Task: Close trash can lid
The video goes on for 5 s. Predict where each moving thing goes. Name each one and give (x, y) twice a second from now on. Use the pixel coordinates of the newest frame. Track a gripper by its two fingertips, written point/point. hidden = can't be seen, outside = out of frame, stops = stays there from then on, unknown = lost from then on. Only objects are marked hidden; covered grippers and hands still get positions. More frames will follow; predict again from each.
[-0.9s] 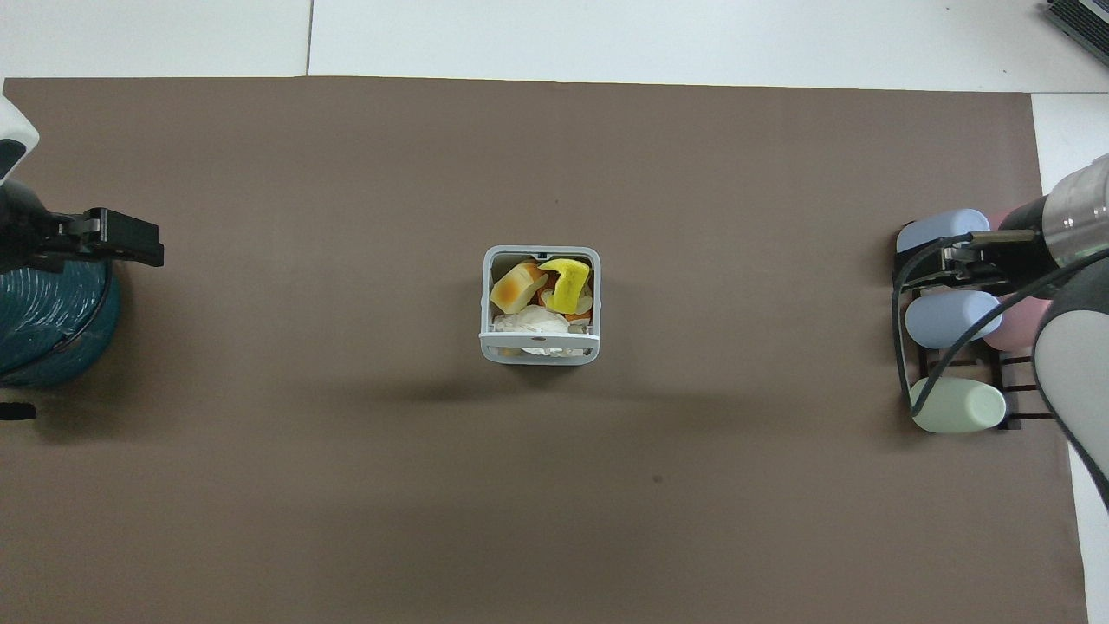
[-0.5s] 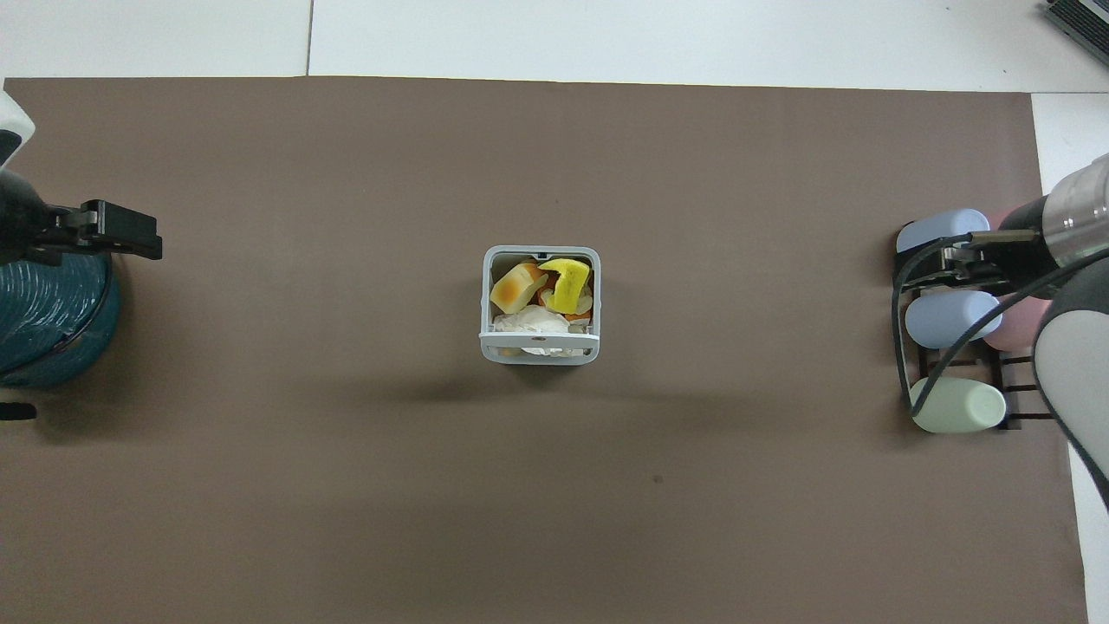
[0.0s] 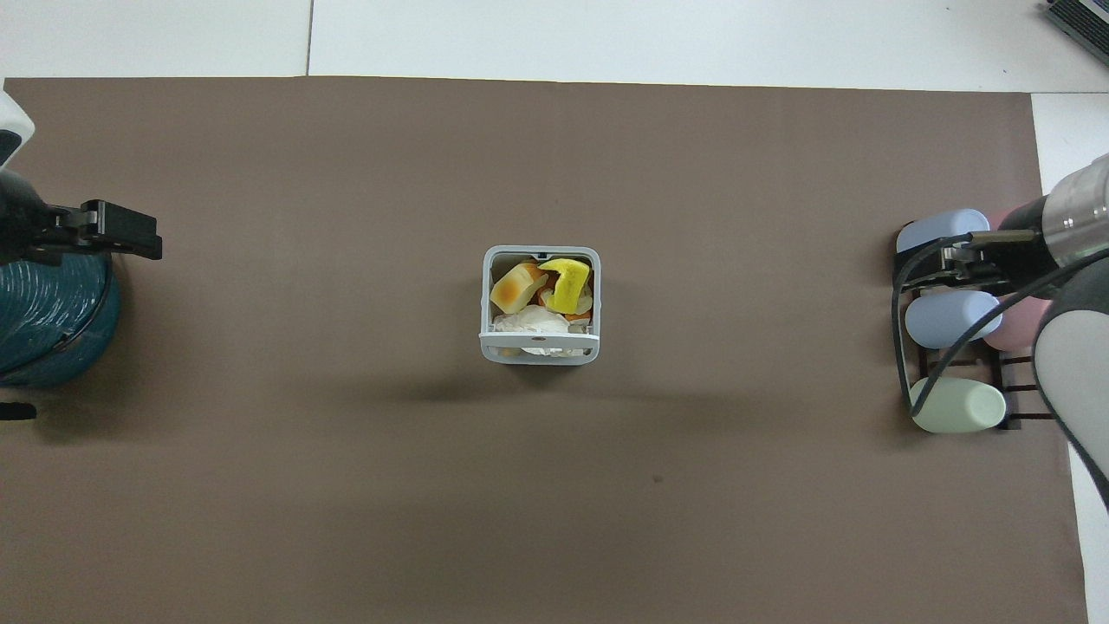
white trash can lid: (541, 347) (541, 347) (541, 347) (541, 347) (541, 347) (541, 347) (541, 347) (541, 347) (541, 344) (541, 314) (541, 303)
robot's left gripper: (145, 243)/(48, 250) (145, 243)/(49, 250) (154, 245)/(58, 251) (159, 246)/(63, 252) (162, 247)/(66, 252) (179, 252)/(103, 258) (342, 299)/(318, 308) (457, 344)/(448, 346) (520, 354)/(513, 356) (527, 280)/(521, 283) (521, 262)/(516, 265)

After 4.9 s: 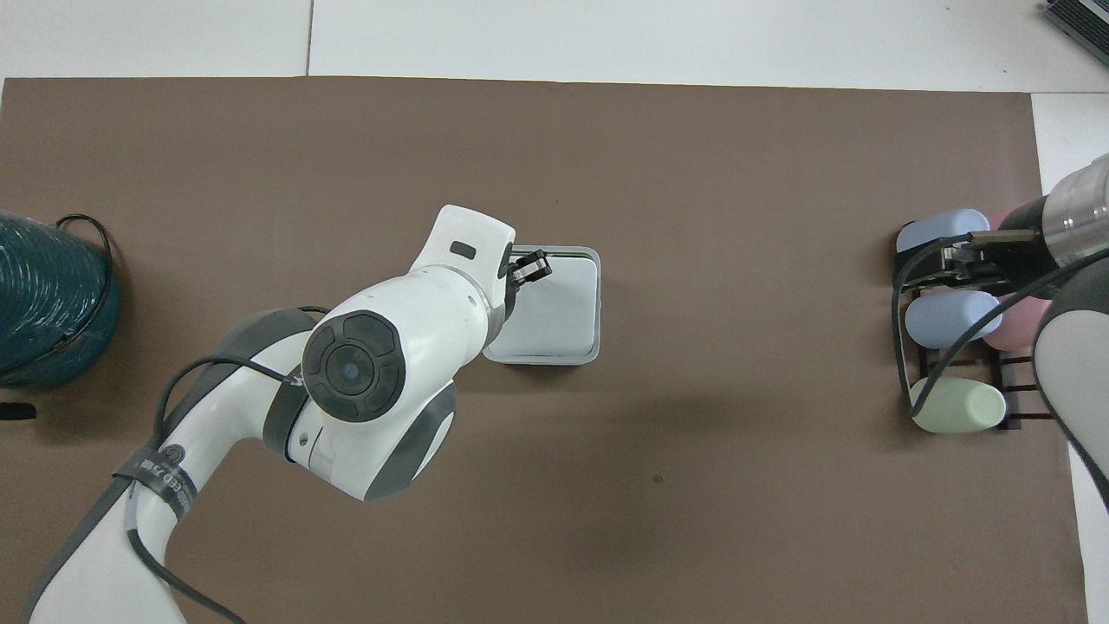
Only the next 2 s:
robot's left gripper: (519, 262)/(513, 265) (531, 254)/(525, 256) (532, 252)/(526, 255) (495, 229)/(488, 233) (375, 245)/(366, 247)

